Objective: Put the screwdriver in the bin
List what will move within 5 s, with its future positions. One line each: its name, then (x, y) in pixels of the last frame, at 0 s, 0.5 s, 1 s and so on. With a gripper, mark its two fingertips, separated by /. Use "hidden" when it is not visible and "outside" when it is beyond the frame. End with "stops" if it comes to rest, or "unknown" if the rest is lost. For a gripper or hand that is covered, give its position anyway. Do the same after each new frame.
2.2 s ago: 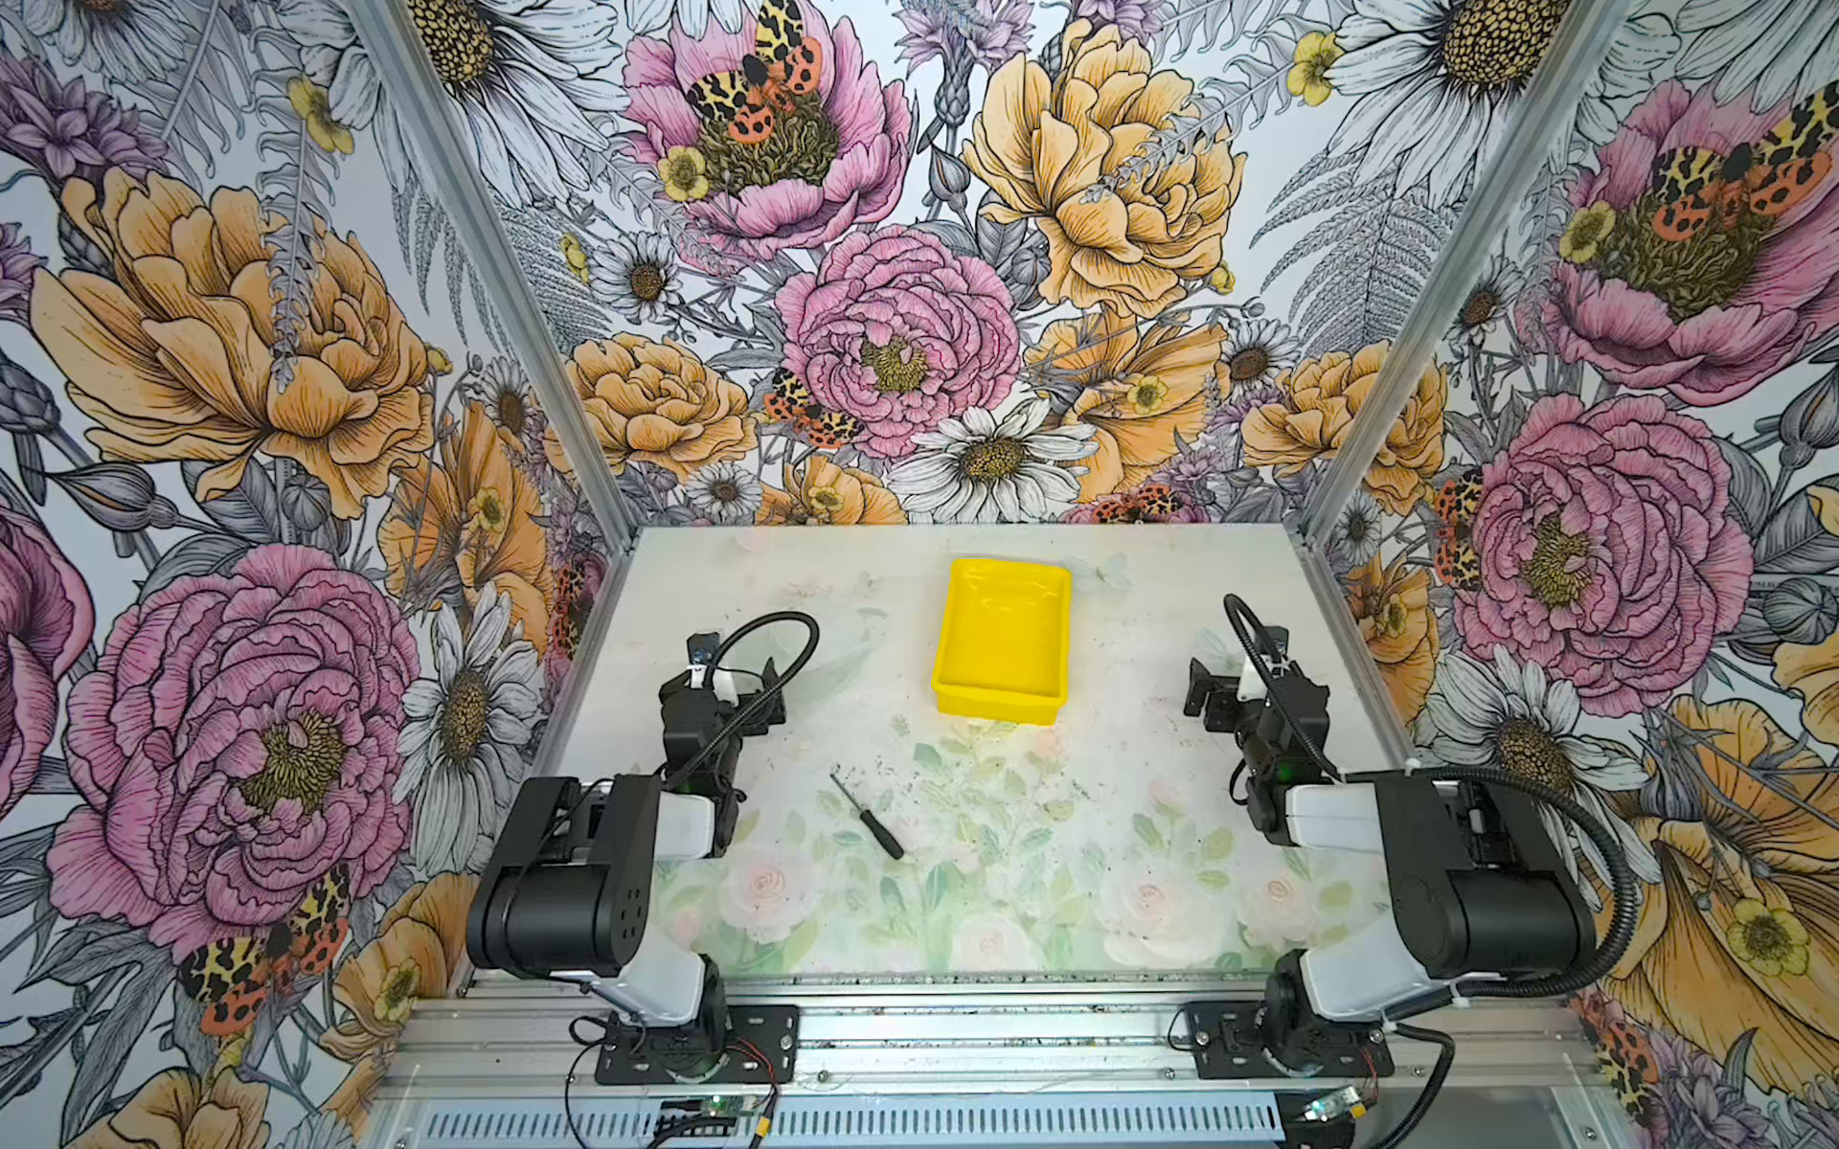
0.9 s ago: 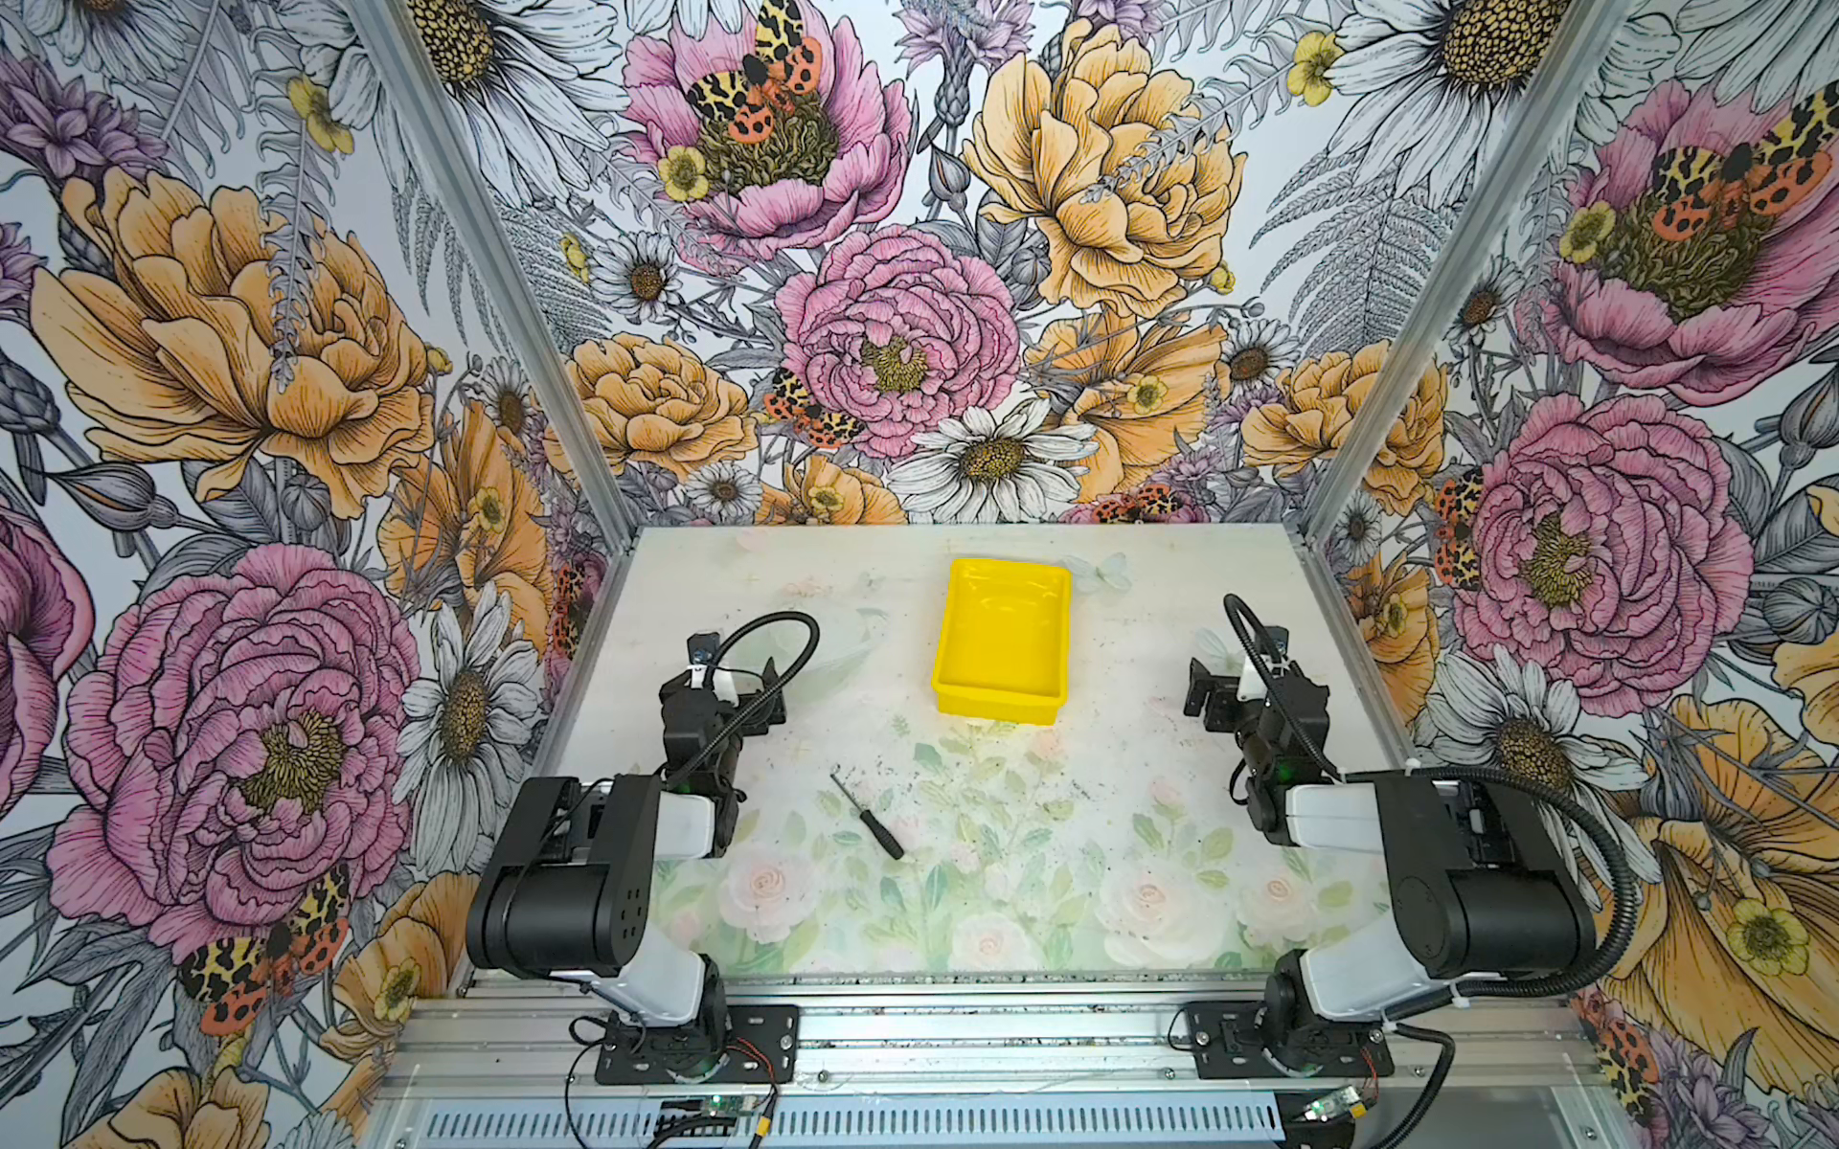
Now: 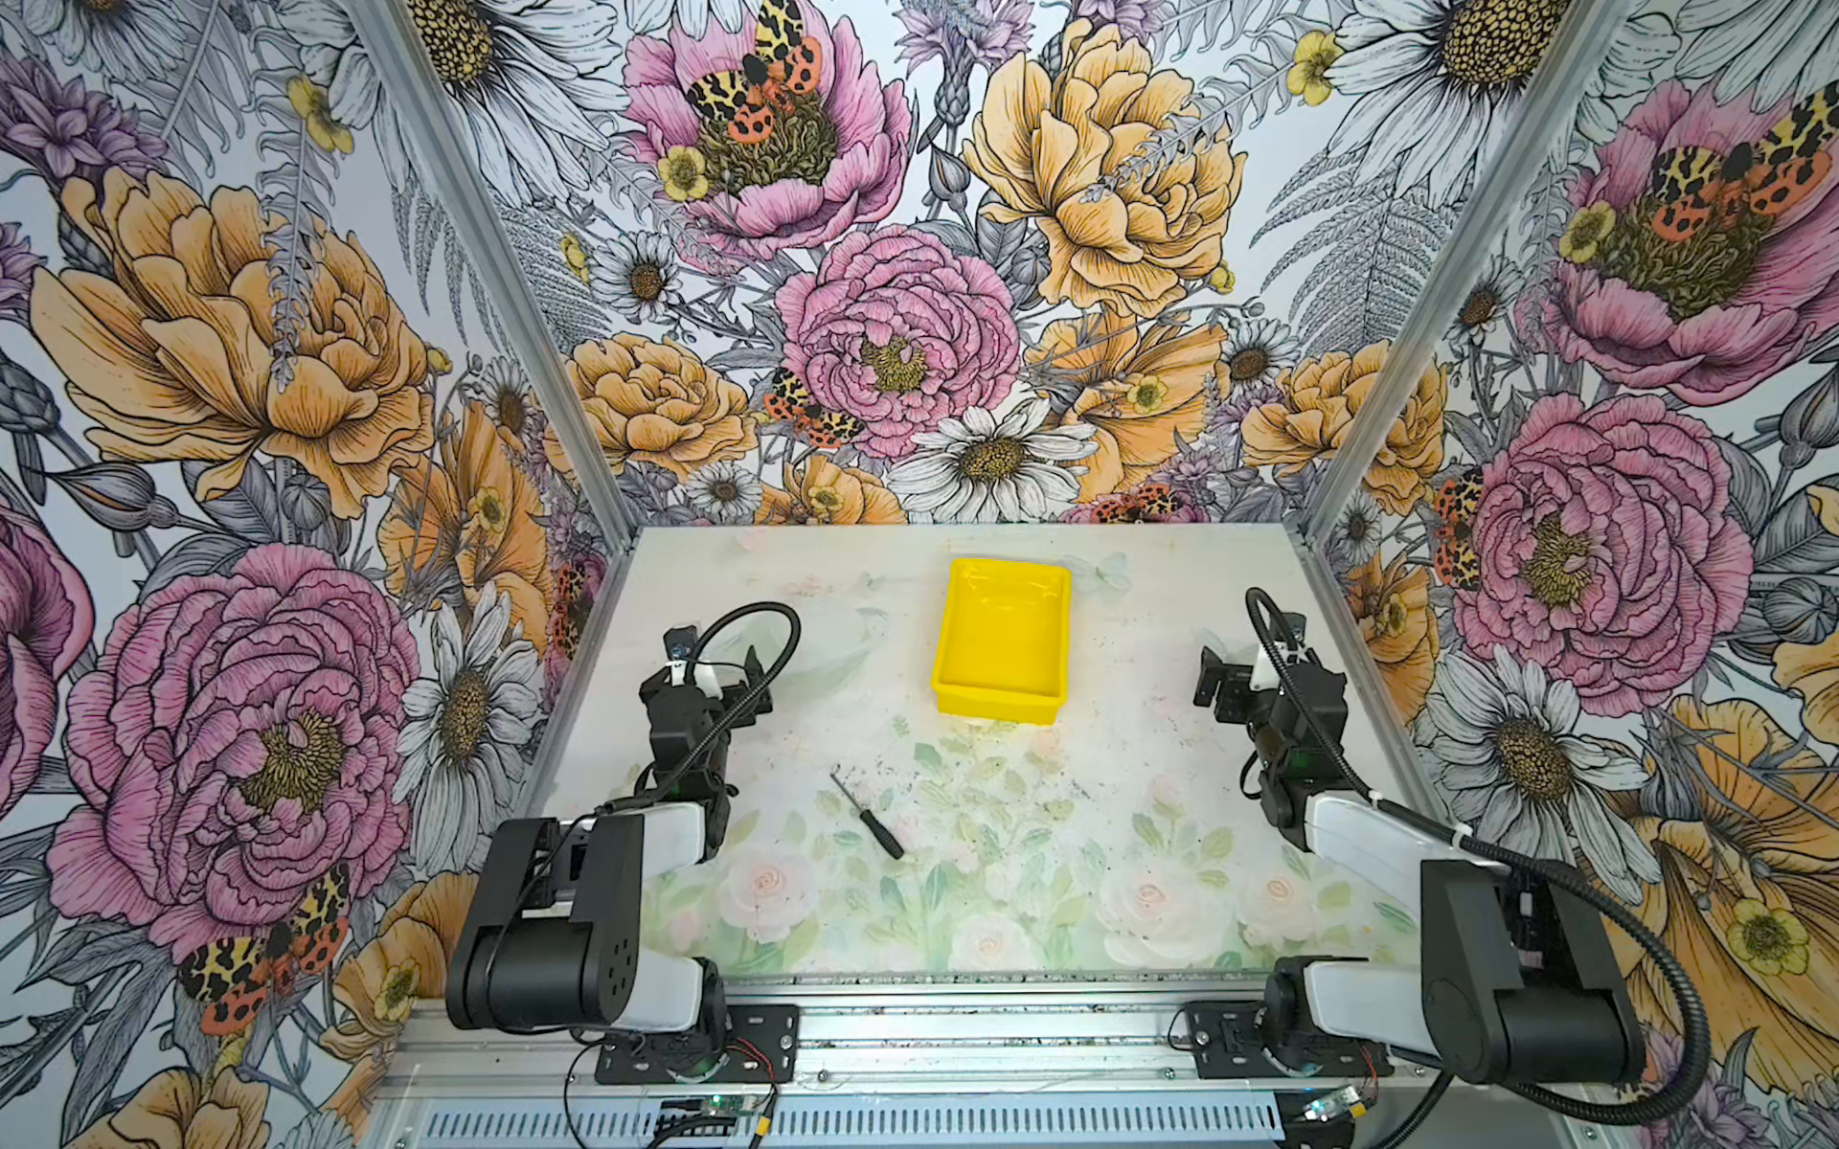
left gripper: (675, 658)/(753, 652) (680, 643)/(758, 637) (728, 647)/(801, 646) (782, 698)/(849, 695) (819, 771)/(882, 756) (845, 823)/(904, 798) (854, 838)/(908, 812) (861, 842)/(905, 818) (870, 838)/(896, 822) (875, 833)/(892, 821) (894, 797)/(911, 788)
right gripper: (1204, 649)/(1276, 652) (1174, 656)/(1245, 658) (1129, 667)/(1198, 665) (1092, 683)/(1157, 673) (1064, 706)/(1128, 688) stops

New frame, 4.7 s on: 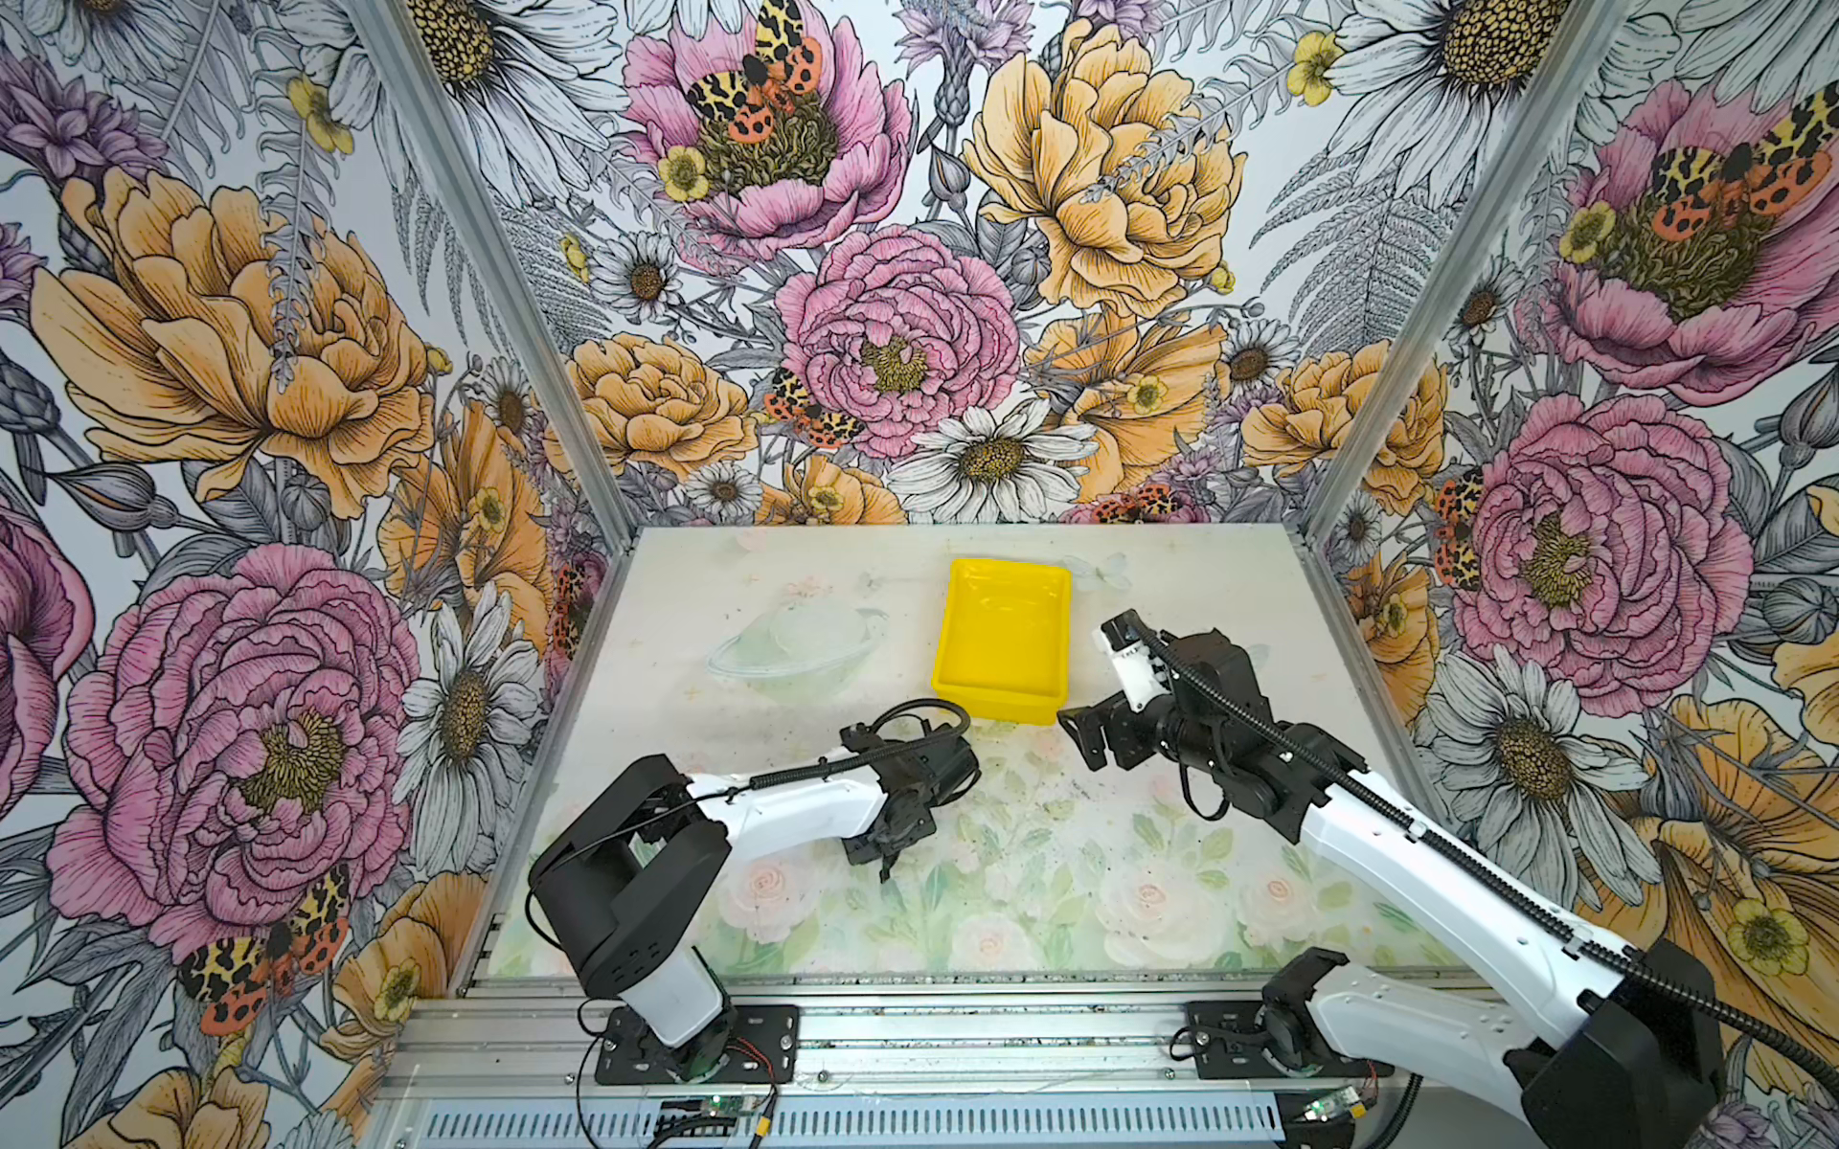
left gripper: (876, 830)/(894, 819) (905, 776)/(922, 767) (950, 705)/(967, 702) (991, 644)/(1008, 644) (994, 648)/(1011, 648) (992, 657)/(1009, 659) (986, 658)/(1014, 661) (981, 656)/(1017, 659) (964, 639)/(1001, 642) (917, 665)/(956, 666) (826, 703)/(870, 703)
right gripper: (1060, 718)/(1123, 698) (1063, 715)/(1126, 698) (1065, 717)/(1128, 700) (1066, 718)/(1129, 701) (1071, 721)/(1134, 706) (1074, 723)/(1138, 709) (1076, 724)/(1140, 710) (1077, 724)/(1141, 710) (1082, 718)/(1145, 705) (1093, 706)/(1158, 698) (1122, 694)/(1190, 693)

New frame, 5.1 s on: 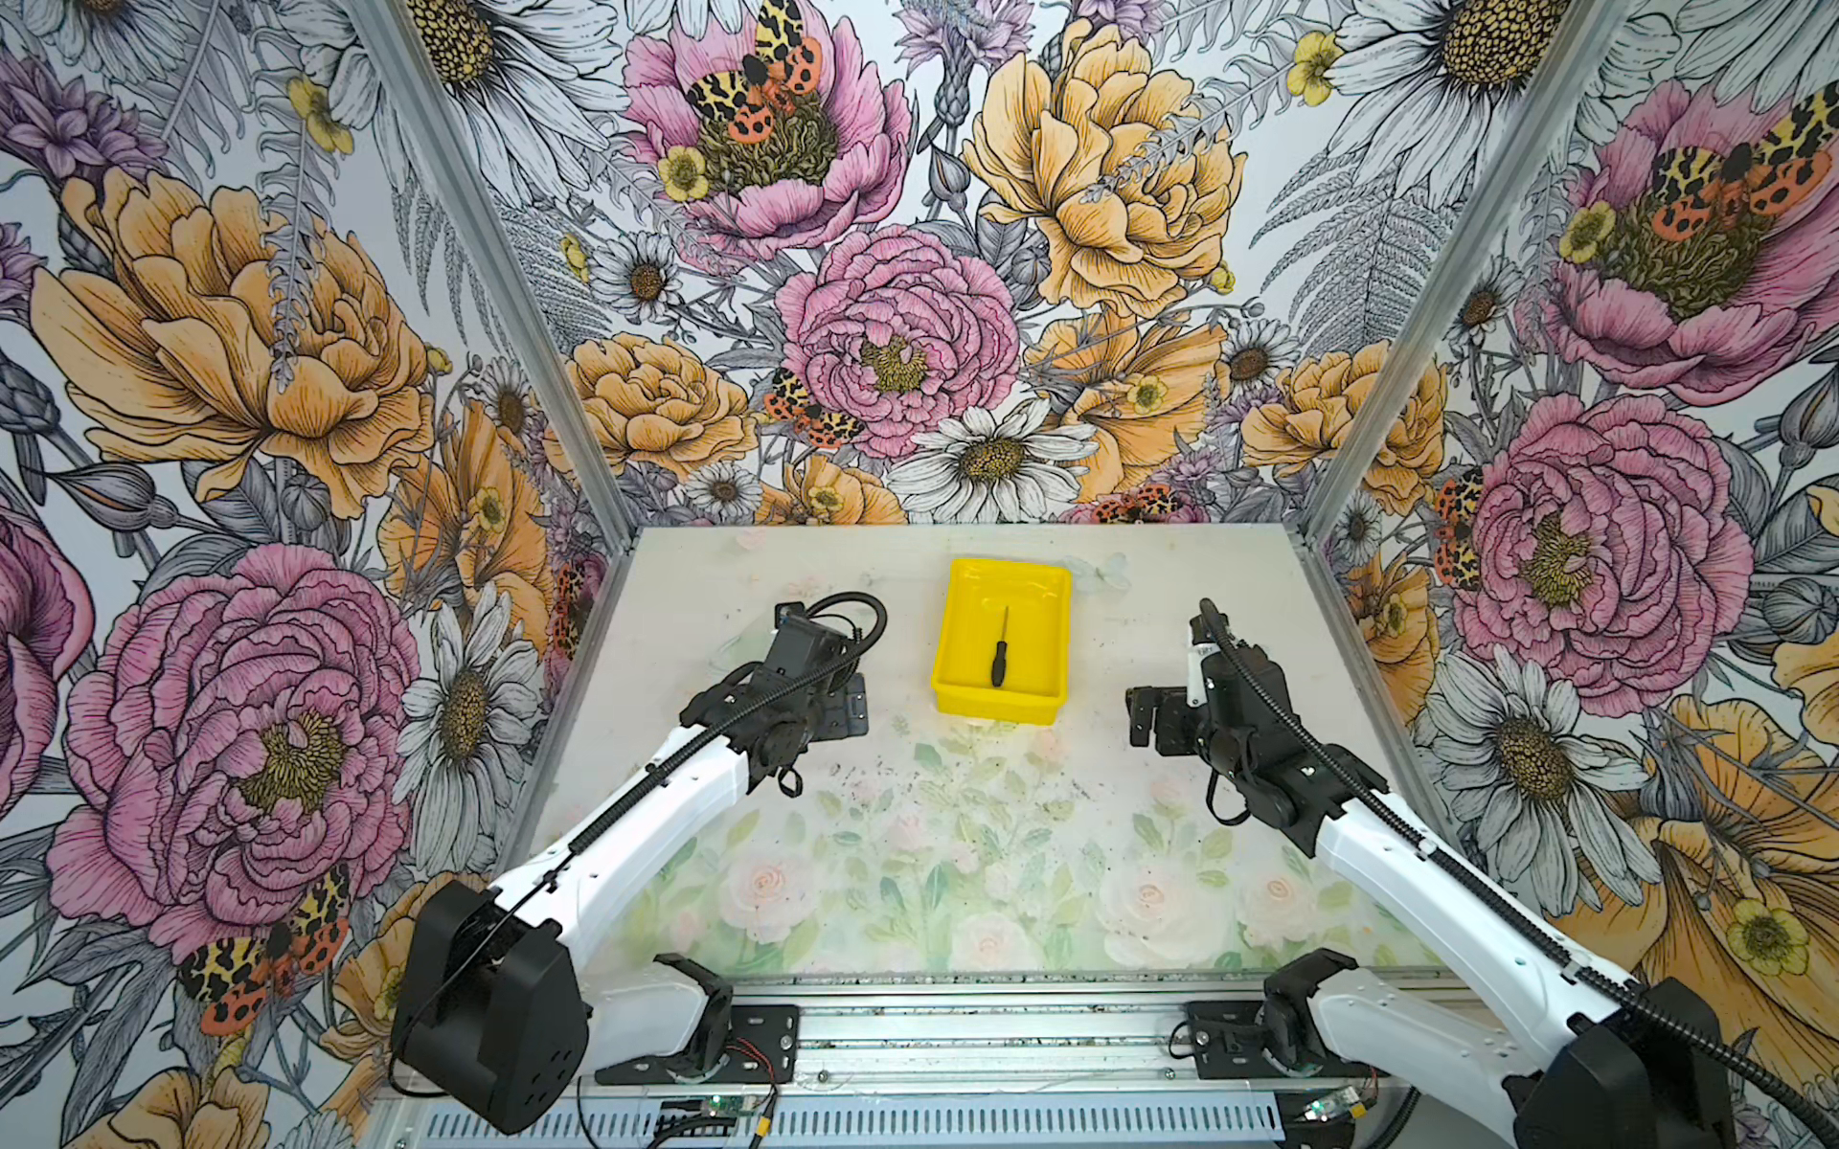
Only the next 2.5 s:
left gripper: (805, 710)/(851, 710) (721, 730)/(782, 730) (672, 750)/(750, 747) (664, 718)/(746, 710) (676, 680)/(757, 674) (678, 672)/(759, 666)
right gripper: (1129, 692)/(1198, 692) (1195, 718)/(1267, 721) (1195, 730)/(1270, 732) (1192, 703)/(1266, 706) (1190, 670)/(1262, 673) (1190, 664)/(1261, 666)

